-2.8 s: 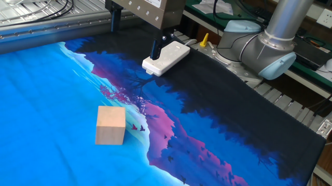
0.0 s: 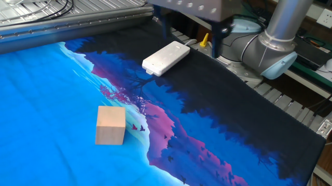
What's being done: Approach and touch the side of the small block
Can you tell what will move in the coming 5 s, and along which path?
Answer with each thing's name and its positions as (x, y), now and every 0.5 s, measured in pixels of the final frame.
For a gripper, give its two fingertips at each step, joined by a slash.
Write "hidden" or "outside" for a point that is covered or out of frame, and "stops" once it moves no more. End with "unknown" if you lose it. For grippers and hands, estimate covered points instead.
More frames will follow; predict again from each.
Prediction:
gripper: (193, 46)/(190, 45) (199, 53)/(197, 52) (181, 79)/(178, 78) (188, 100)/(146, 70) (179, 99)/(145, 72) (162, 88)/(160, 86) (179, 102)/(155, 82) (190, 110)/(154, 83) (177, 102)/(160, 89) (173, 101)/(157, 87) (167, 97)/(161, 91)

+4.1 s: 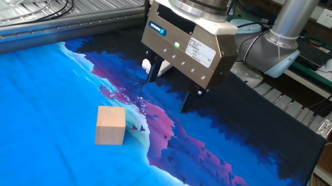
gripper: (176, 102)/(159, 88) (173, 101)/(157, 87) (165, 95)/(163, 93) (164, 96)/(162, 94) (163, 98)/(161, 96) (155, 101)/(153, 99) (149, 104)/(147, 102) (160, 102)/(157, 100) (162, 95)/(159, 93) (160, 93)/(157, 91) (159, 96)/(157, 94)

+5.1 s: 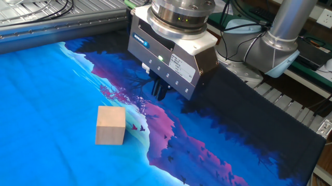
wooden block: (110, 126) (110, 126) (110, 126) (110, 126) (110, 126) (110, 126) (110, 126) (110, 125) (109, 122) (108, 118) (111, 119)
gripper: (159, 96)/(157, 94) (161, 98)/(159, 96) (148, 118)/(146, 116) (134, 134)/(132, 132) (128, 144)/(126, 142) (129, 154)/(127, 152) (117, 150)/(115, 147) (110, 152)/(109, 149) (111, 154)/(109, 152) (107, 144)/(105, 142) (108, 145)/(107, 142)

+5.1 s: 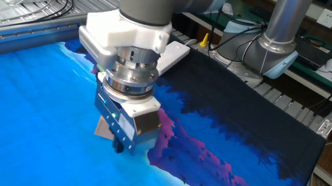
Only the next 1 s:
gripper: (116, 149)/(114, 147) (128, 132)/(126, 129) (132, 114)/(130, 112)

